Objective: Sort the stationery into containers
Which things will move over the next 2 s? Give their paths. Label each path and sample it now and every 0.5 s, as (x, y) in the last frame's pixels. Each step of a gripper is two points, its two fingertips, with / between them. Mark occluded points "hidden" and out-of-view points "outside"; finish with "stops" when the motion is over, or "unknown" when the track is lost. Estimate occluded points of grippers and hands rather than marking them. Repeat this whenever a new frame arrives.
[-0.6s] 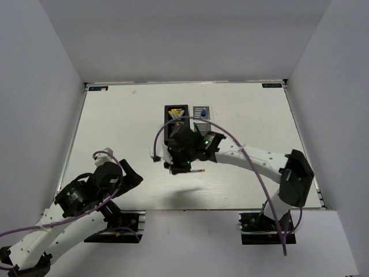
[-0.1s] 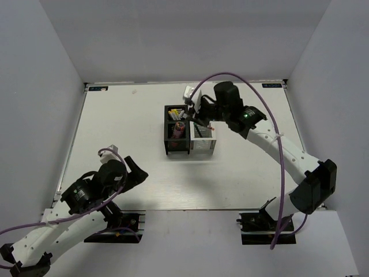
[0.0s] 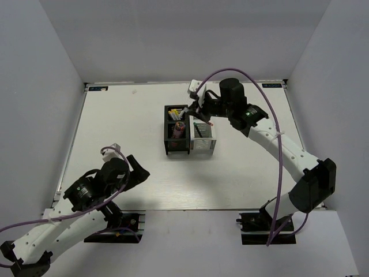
red pen: (198, 117) (196, 125) (198, 134) stops
robot's left gripper: (134, 180)/(148, 173) (137, 178)/(151, 171) (138, 177)/(152, 171) (138, 176)/(154, 169) (149, 162)/(165, 159)
robot's right gripper: (186, 112)/(187, 110) (184, 121)/(184, 119) (189, 128)/(192, 118) (198, 111)/(207, 99) (227, 130)/(243, 122)

